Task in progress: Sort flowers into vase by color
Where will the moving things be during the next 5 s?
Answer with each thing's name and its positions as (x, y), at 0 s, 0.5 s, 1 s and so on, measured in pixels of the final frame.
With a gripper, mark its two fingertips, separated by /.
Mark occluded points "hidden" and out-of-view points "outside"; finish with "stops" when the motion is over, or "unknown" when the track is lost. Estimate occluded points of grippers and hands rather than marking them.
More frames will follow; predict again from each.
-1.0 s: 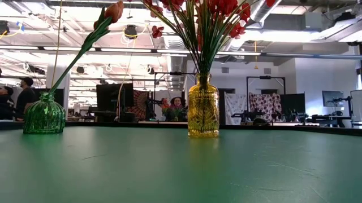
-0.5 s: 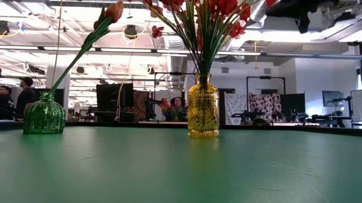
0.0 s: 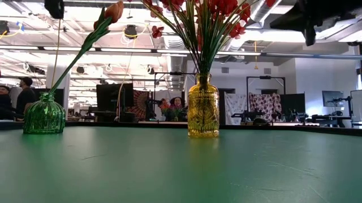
orange tulip: (90, 44) (90, 44) (90, 44) (90, 45) (91, 47) (90, 48) (90, 46) (90, 47) (90, 47) (90, 47) (93, 52)
robot's left gripper: outside (89, 13)/outside (90, 30)/(82, 15) (90, 33)/(81, 19) (91, 33)/(81, 19) (94, 42)/(89, 29) (94, 29)/(86, 16) (97, 34)/(90, 21) (97, 33)/(90, 20) (96, 32)/(88, 19) (95, 51)/(88, 42)
robot's right gripper: (268, 26)/(268, 26) (278, 37)/(278, 37) (285, 47)/(285, 48) (286, 50)/(286, 51) (286, 51)/(286, 51) (286, 53)/(286, 54) (286, 50)/(286, 50) (287, 52)/(286, 52) stops

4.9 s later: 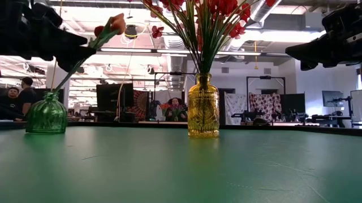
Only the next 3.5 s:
robot's left gripper: (94, 51)/(86, 41) (97, 56)/(91, 48) stops

